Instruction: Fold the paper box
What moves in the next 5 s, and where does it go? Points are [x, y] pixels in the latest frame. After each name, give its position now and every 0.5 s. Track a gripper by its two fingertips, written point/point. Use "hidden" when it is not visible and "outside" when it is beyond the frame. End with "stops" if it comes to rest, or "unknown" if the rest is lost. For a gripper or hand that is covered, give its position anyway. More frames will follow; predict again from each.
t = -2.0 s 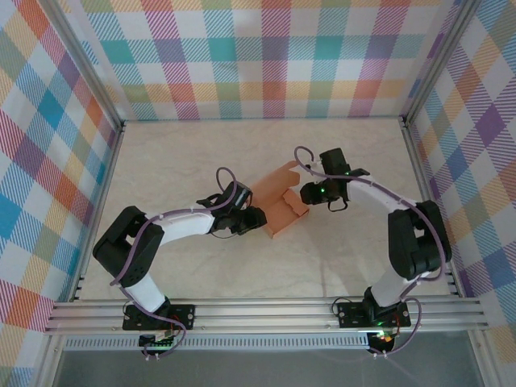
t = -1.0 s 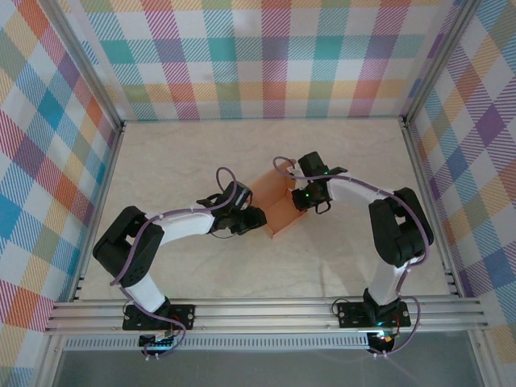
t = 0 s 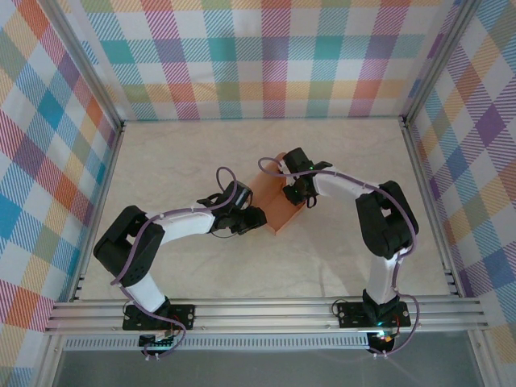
orange paper box: [276, 195] [276, 195] [274, 196] [270, 196] [263, 192] stops
robot's left gripper: [254, 227]/[263, 223] [254, 227]/[263, 223] [243, 232]/[261, 224] [220, 208]/[244, 207] [212, 184]/[231, 178] [221, 190]/[236, 185] [224, 190]/[238, 185] [224, 190]/[239, 185] stops
robot's right gripper: [293, 197]/[297, 195] [290, 197]/[296, 193] [292, 195]/[292, 195] [290, 197]/[291, 197] [291, 200]/[292, 200] [293, 207]/[295, 205] [295, 207]/[296, 206] [294, 205]/[296, 203] [286, 208]/[296, 200] [278, 205]/[290, 196] [282, 196]/[285, 194]

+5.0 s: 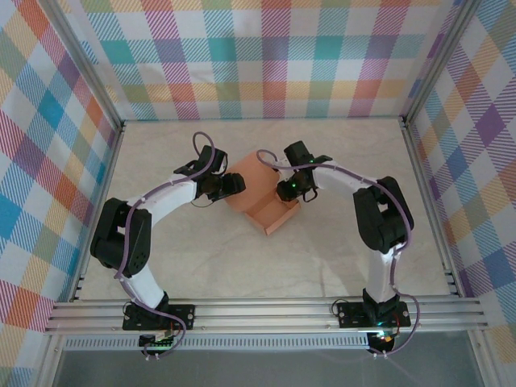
robot's left gripper: [227, 193]/[242, 187] [230, 192]/[244, 187] [230, 193]/[244, 188] [229, 196]/[243, 191] [227, 189]/[243, 183] [210, 193]/[234, 185] [201, 200]/[227, 191] [198, 189]/[224, 180] [207, 196]/[230, 187] [226, 214]/[239, 207] [229, 219]/[240, 213]
robot's right gripper: [281, 195]/[286, 193] [286, 198]/[287, 198] [287, 197]/[287, 196] [286, 194]/[287, 194] [283, 205]/[293, 198] [303, 191]/[317, 190] [292, 207]/[301, 207] [297, 201]/[306, 200] [281, 201]/[288, 202] [277, 205]/[279, 205] [277, 206]/[279, 206]

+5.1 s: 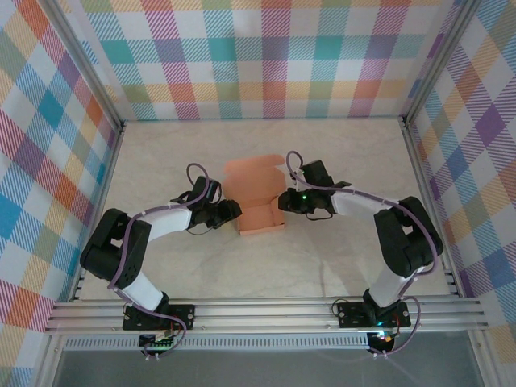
robot's right gripper: [279, 205]/[283, 206] [280, 207]/[283, 208] [277, 208]/[281, 209] [277, 206]/[281, 208] [276, 210]/[279, 211] [276, 210]/[278, 211] [272, 211]/[275, 211] [274, 210]/[275, 210] [279, 217]/[280, 217] [281, 215]/[281, 215] [276, 216]/[288, 211]

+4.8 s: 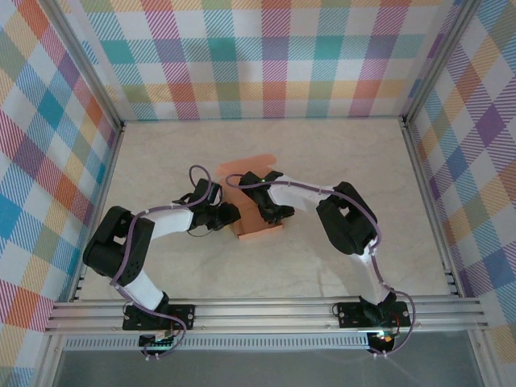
robot's left gripper: [231, 220]/[238, 217] [231, 220]/[238, 217] [223, 215]/[236, 210] [206, 189]/[227, 184] [222, 212]/[236, 208] [231, 220]/[232, 220] [224, 222]/[230, 221] [222, 218]/[230, 218] [228, 219]/[229, 219] stops
robot's right gripper: [278, 217]/[287, 213] [268, 214]/[286, 209] [268, 201]/[287, 198] [281, 175]/[296, 171] [274, 177]/[285, 171] [277, 182]/[289, 175] [280, 187]/[291, 180] [281, 193]/[297, 192] [267, 215]/[278, 215] [266, 215]/[275, 215] [273, 215]/[276, 214]

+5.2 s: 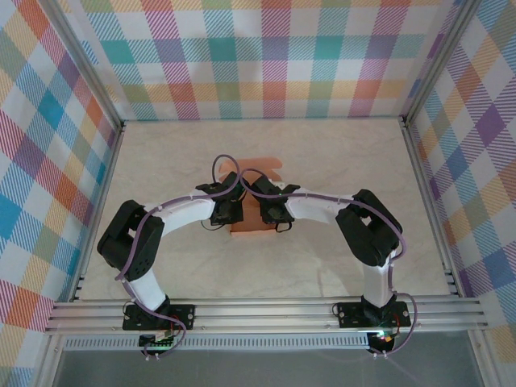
robot's right gripper: [270, 215]/[278, 215] [272, 220]/[275, 219] [275, 217]/[276, 217] [269, 218]/[281, 216] [261, 210]/[279, 208] [274, 207]/[282, 208] [273, 209]/[275, 210] [271, 209]/[274, 209] [274, 217]/[278, 217] [276, 215]/[277, 215] [278, 213]/[280, 213]

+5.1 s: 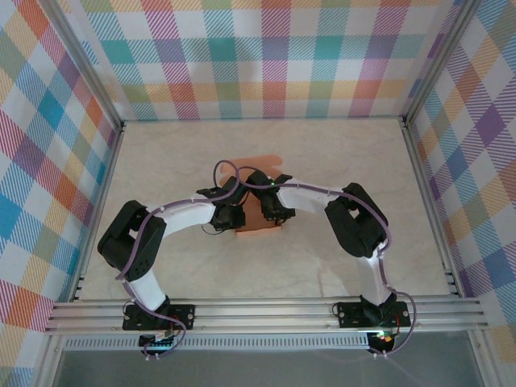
robot's left gripper: [233, 223]/[236, 222] [231, 224]/[234, 224] [230, 223]/[234, 223] [230, 223]/[234, 223] [230, 224]/[234, 223] [229, 225]/[233, 225] [231, 225]/[235, 224] [229, 226]/[233, 226] [227, 224]/[234, 223] [212, 216]/[235, 212] [196, 171]/[226, 174]
robot's right gripper: [277, 214]/[283, 213] [270, 213]/[285, 212] [272, 211]/[280, 211] [273, 212]/[276, 212] [273, 211]/[276, 210] [275, 211]/[276, 211] [276, 210]/[278, 210] [274, 212]/[282, 211] [270, 208]/[287, 208] [274, 202]/[295, 199] [284, 175]/[299, 168]

